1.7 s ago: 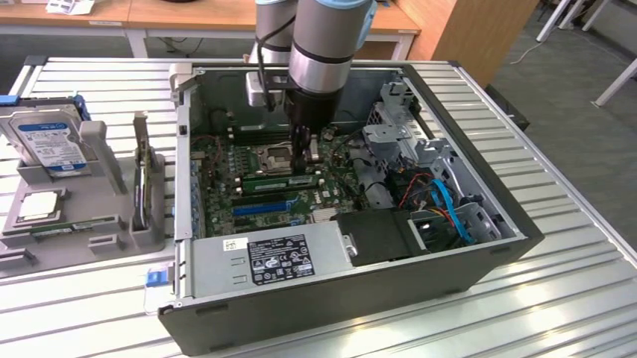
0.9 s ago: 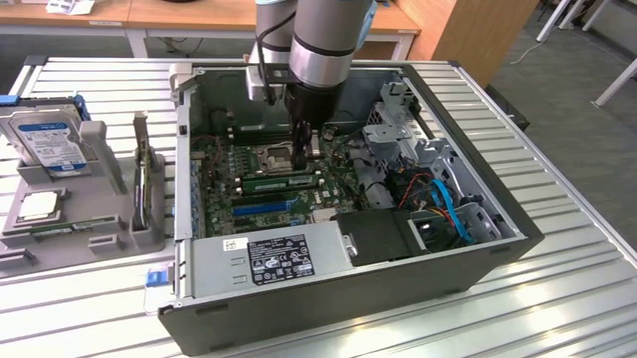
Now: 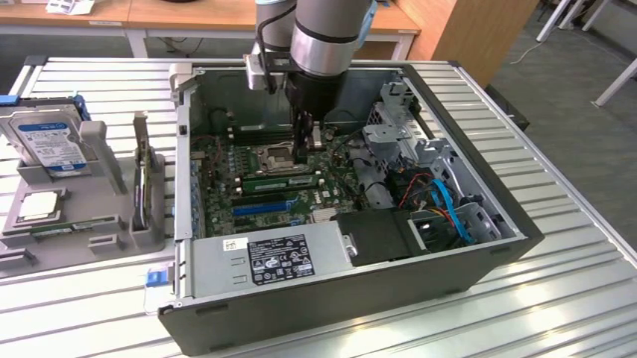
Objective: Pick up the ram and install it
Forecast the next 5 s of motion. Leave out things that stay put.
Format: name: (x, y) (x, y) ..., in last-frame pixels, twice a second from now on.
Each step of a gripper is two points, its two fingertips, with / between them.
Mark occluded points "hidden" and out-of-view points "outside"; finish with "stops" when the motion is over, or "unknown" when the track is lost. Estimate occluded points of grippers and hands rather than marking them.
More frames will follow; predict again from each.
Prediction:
black robot gripper: (301, 164)/(300, 160) (301, 161)/(300, 157) (302, 158)/(301, 154) (302, 154)/(301, 150) (302, 151)/(301, 147) (302, 148)/(301, 144) (303, 145)/(302, 141) (303, 143)/(302, 139) (303, 141)/(302, 137) stops

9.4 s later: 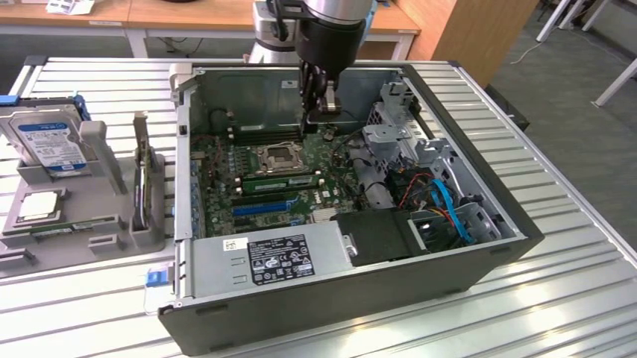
black robot gripper: (310, 133)/(309, 129) (314, 133)/(313, 129) (318, 133)/(317, 129) (322, 133)/(321, 129) (324, 133)/(323, 129) (324, 133)/(323, 129) (324, 135)/(323, 131) (324, 137)/(323, 133) stops

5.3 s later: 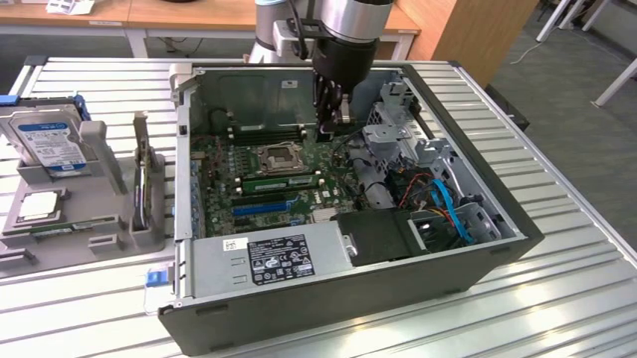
black robot gripper: (322, 142)/(321, 138) (322, 143)/(321, 139) (322, 145)/(321, 141) (321, 147)/(320, 143) (321, 149)/(320, 145) (321, 150)/(320, 146) (320, 152)/(320, 148) stops

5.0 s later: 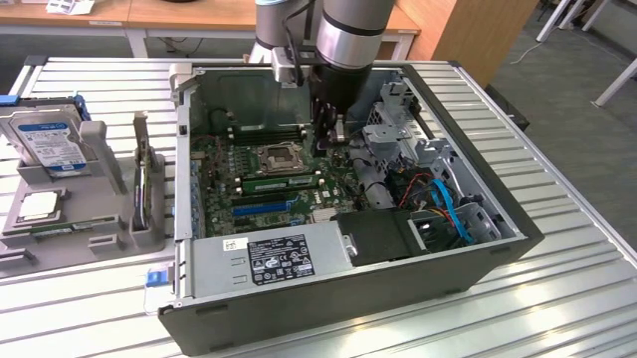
black robot gripper: (320, 157)/(318, 153) (319, 158)/(318, 154) (318, 160)/(317, 156) (318, 162)/(317, 158) (318, 164)/(317, 160) (317, 165)/(316, 161) stops

